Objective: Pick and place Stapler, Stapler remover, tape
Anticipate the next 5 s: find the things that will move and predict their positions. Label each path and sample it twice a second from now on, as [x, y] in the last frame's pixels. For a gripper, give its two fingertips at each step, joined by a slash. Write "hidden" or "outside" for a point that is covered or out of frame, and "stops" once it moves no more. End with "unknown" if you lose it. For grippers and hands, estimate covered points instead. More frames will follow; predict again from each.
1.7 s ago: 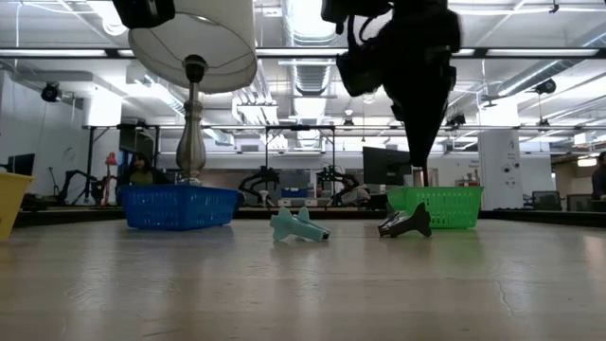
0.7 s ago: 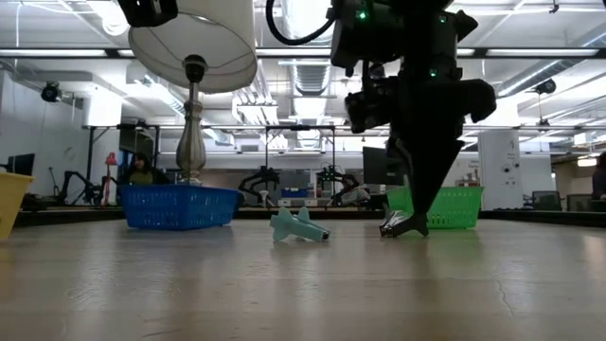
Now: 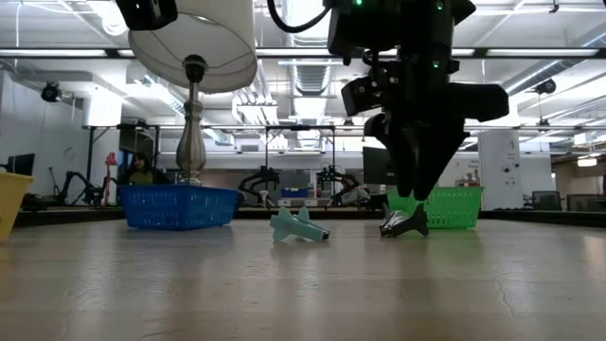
black staple remover: [404, 223] [404, 223] [405, 221] [347, 141] hidden hidden hidden hidden hidden hidden hidden
robot's left gripper: outside outside outside outside outside outside outside outside outside outside [190, 49]/[192, 44]
robot's right gripper: [420, 199]/[406, 196] [430, 216]/[413, 211] [422, 218]/[418, 217] [384, 170]/[384, 170] outside outside outside outside outside outside outside

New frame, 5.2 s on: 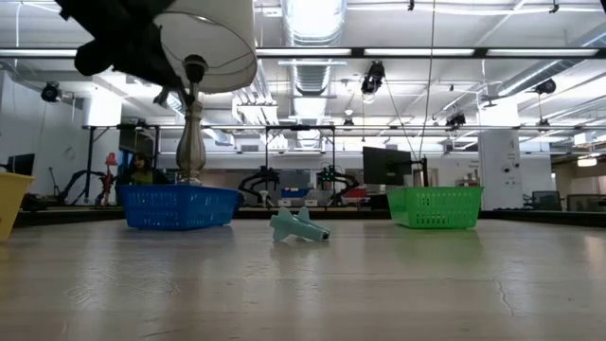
black staple remover: [174, 96] [170, 150] [184, 187] hidden hidden hidden hidden hidden hidden hidden hidden
teal staple remover: [298, 225] [298, 225] [298, 225] [298, 225] [298, 225] [298, 225] [298, 225] [297, 226] [296, 226] [294, 226] [296, 182]
robot's left gripper: [172, 82]/[176, 79] [169, 138]/[174, 137] [189, 173]/[194, 173] [190, 182]/[199, 182] [212, 109]/[222, 99] outside outside outside outside stops
robot's right gripper: outside outside outside outside outside [289, 78]/[305, 106] [311, 170]/[326, 185] [295, 210]/[313, 222] [293, 211]/[306, 217] [300, 215]/[304, 218] [294, 183]/[294, 183]

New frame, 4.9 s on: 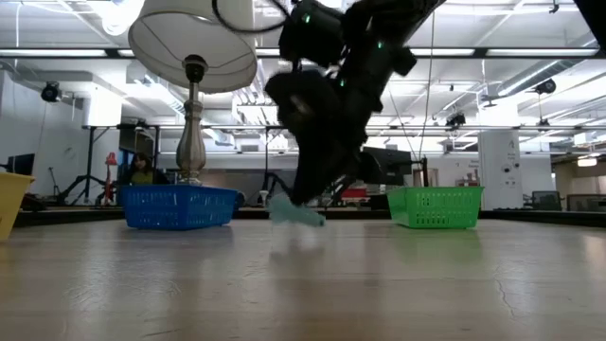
teal staple remover: [294, 211] [302, 66] hidden hidden hidden hidden hidden [238, 3] [180, 87] [171, 149] [166, 186]
robot's left gripper: outside outside outside outside outside outside outside [234, 1]/outside [171, 88]/[175, 86] [167, 161]/[172, 159] [156, 188]/[162, 185]
robot's right gripper: [297, 204]/[297, 204] [306, 68]/[306, 68] outside outside outside outside outside outside outside outside outside

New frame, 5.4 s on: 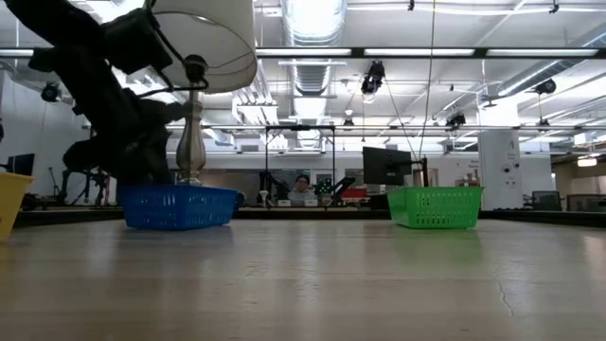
robot's left gripper: [155, 188]/[168, 182] [209, 101]/[214, 91] outside outside outside outside outside [105, 19]/[103, 17] [118, 48]/[115, 45] stops
robot's right gripper: outside outside [285, 17]/[285, 17] [366, 5]/[366, 5] [427, 2]/[427, 2] [472, 41]/[472, 41] [496, 33]/[496, 33] [500, 70]/[500, 70] [499, 82]/[498, 82] stops

